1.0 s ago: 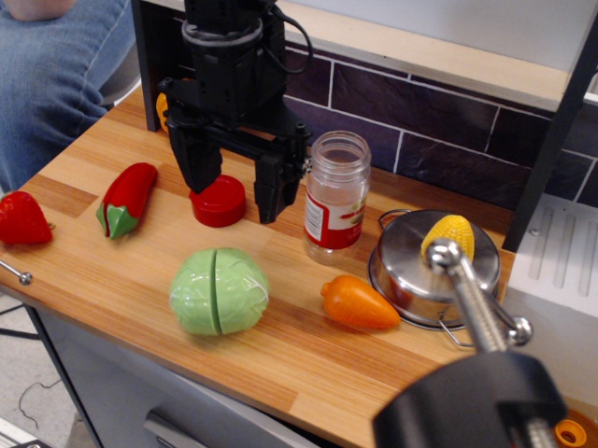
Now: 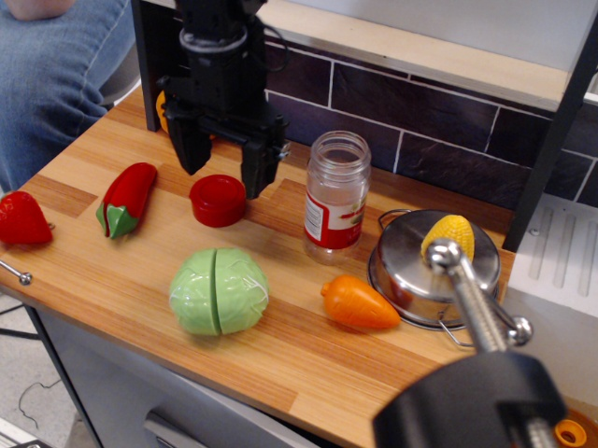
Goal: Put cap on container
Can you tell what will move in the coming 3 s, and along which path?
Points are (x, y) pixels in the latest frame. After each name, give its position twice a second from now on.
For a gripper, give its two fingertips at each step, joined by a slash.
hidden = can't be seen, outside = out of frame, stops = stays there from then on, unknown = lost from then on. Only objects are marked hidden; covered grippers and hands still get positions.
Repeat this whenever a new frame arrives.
red cap: (218, 201) (217, 201) (215, 201) (221, 177) (268, 113) (351, 108) (353, 122)
black robot gripper: (192, 173)/(252, 197) (185, 178)/(240, 205) (187, 189)/(239, 217) (194, 166)/(248, 192) (236, 105)/(299, 123) (316, 102)/(386, 115) (317, 115)/(387, 131)

